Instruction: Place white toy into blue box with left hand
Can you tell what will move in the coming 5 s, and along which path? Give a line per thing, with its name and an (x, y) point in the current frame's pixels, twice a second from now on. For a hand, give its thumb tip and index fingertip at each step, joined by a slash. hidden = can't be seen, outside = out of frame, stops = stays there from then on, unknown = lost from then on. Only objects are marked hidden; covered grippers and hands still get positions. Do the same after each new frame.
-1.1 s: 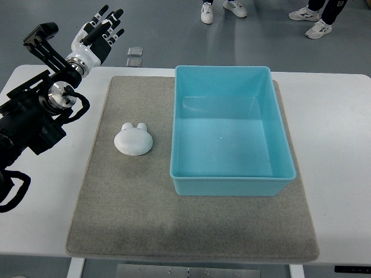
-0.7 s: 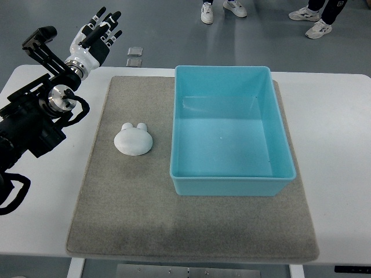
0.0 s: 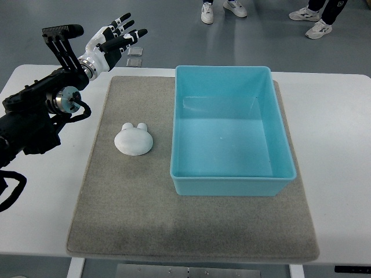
white bunny toy: (133, 140) (133, 140) (133, 140) (133, 140) (133, 140) (133, 140) (133, 140) (133, 133) (134, 119) (149, 92) (177, 86)
black and white robot hand: (146, 31)/(130, 14) (150, 65)/(150, 32) (145, 99)/(158, 61) (132, 132)/(158, 95) (123, 146)/(154, 112) (118, 151)/(151, 120) (121, 152)/(148, 128) (127, 138)/(142, 119) (130, 122)/(142, 103) (143, 96)/(155, 74) (171, 90)/(183, 66)

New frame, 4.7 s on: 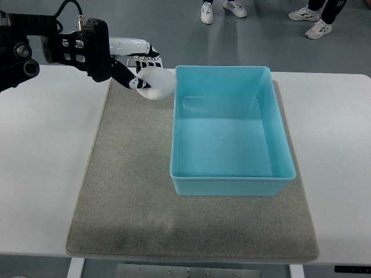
white bunny toy: (156, 83) (197, 89) (196, 114) (196, 138) (199, 148) (204, 138) (206, 137) stops
black and white robot hand: (151, 87)/(162, 64) (190, 93)/(203, 69) (189, 105)/(208, 80) (189, 118)/(213, 91) (182, 111)/(207, 77) (169, 84)/(190, 36) outside outside (99, 0)/(109, 0) (103, 0)/(113, 0) (103, 7)/(113, 0)

